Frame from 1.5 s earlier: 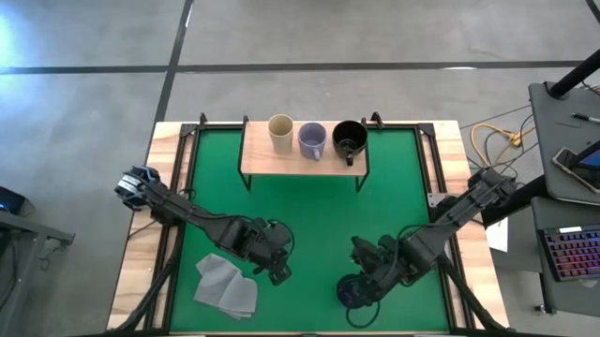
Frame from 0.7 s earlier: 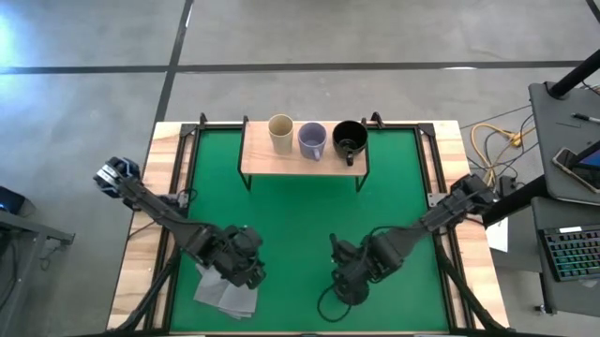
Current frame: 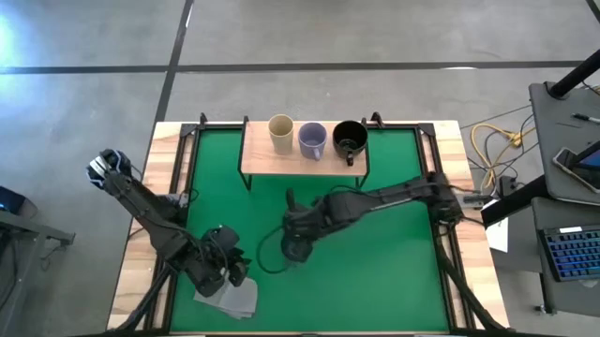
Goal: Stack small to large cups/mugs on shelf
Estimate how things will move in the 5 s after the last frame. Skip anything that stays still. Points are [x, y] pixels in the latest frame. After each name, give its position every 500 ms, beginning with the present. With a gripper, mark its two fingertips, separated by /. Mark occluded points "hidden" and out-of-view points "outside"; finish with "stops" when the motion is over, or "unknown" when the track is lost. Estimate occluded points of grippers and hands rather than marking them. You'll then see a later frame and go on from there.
translucent purple cup: [296, 250] [291, 244] [285, 239] [284, 238] [284, 238] [284, 238] [283, 239] [281, 241] [262, 182] [251, 149] [250, 140]
robot's left gripper: [245, 254]/[251, 261] [241, 250]/[248, 257] [242, 250]/[249, 257] [247, 241]/[254, 246] [259, 225]/[267, 229] [264, 228]/[273, 232] [275, 229]/[283, 234] [272, 229]/[272, 229] [246, 168]/[246, 168] [237, 135]/[237, 135] [237, 126]/[237, 126]
robot's right gripper: [301, 235]/[302, 234] [289, 231]/[289, 231] [285, 233]/[288, 226] [291, 222]/[296, 214] [320, 212]/[327, 204] [342, 226]/[349, 220] [357, 243]/[365, 237] [357, 243]/[365, 237] [361, 245]/[369, 239] stops

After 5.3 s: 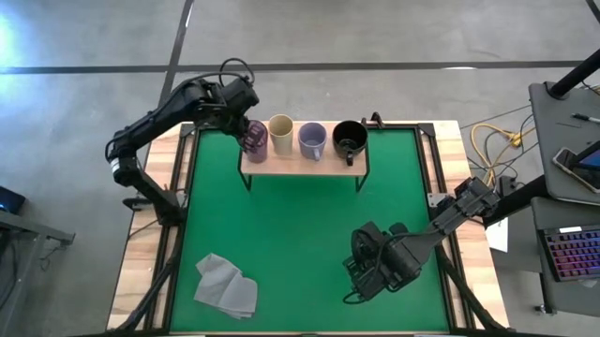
robot's left gripper: [243, 127]/[243, 127] [240, 122]/[241, 123] [239, 120]/[243, 122] [238, 119]/[241, 121] [232, 117]/[235, 118] [246, 123]/[248, 126] [245, 253]/[240, 259] [241, 201]/[237, 205] [241, 204]/[239, 208] stops
robot's right gripper: [362, 248]/[371, 243] [363, 249]/[371, 244] [363, 249]/[371, 243] [364, 248]/[372, 242] [363, 246]/[371, 240] [367, 209]/[374, 203] [372, 256]/[367, 242] [388, 213]/[382, 203] [406, 201]/[401, 192] [390, 195]/[388, 187] [384, 206]/[384, 201]

